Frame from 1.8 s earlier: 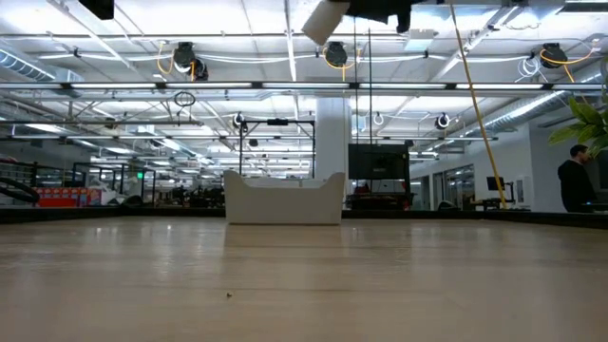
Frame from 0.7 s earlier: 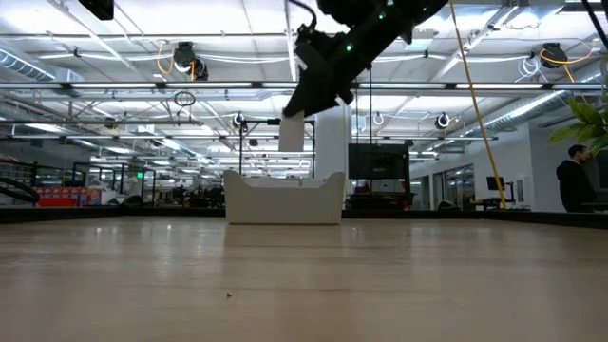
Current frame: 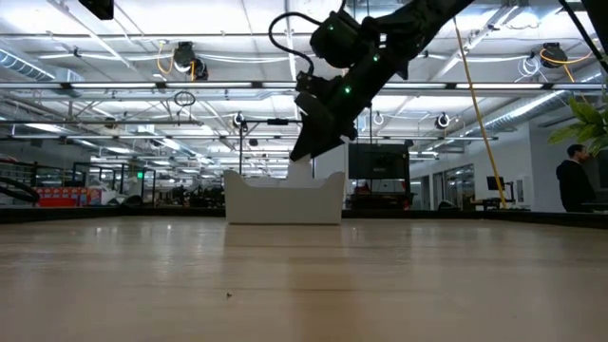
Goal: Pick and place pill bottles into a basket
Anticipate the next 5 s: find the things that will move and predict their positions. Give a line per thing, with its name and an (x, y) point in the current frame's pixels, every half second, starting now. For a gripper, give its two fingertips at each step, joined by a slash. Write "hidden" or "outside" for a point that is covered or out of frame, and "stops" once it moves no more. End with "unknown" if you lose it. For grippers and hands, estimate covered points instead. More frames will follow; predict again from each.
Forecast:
white pill bottle: (299, 177) (303, 185) (306, 194) (308, 199) stops
robot's left gripper: outside outside outside outside outside outside outside outside (156, 35)/(152, 31) (152, 93)/(148, 91) (170, 126)/(166, 125)
robot's right gripper: (300, 155)/(307, 155) (299, 161)/(306, 162) (297, 182)/(304, 183) (294, 188)/(302, 188) (290, 177)/(298, 179) (283, 126)/(291, 131) (293, 41)/(293, 42) outside (425, 37)/(425, 38) (478, 97)/(477, 98) (494, 118)/(492, 118)

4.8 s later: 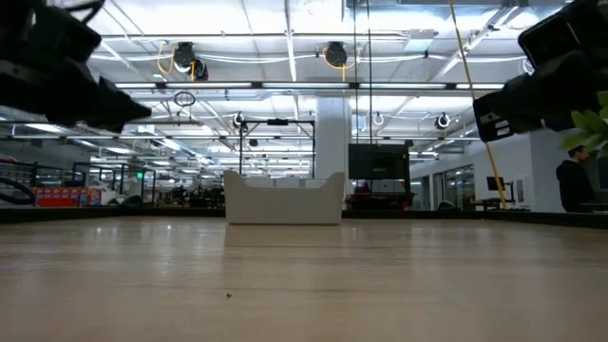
robot's left gripper: (164, 114)/(160, 112) (176, 125)/(173, 124) (175, 107)/(173, 105) (163, 92)/(161, 89) (159, 90)/(158, 87) stops
robot's right gripper: (495, 109)/(493, 110) (489, 91)/(487, 91) (485, 78)/(483, 79) (494, 67)/(492, 68) (487, 81)/(486, 82) (484, 84)/(483, 84) (483, 79)/(483, 80) stops

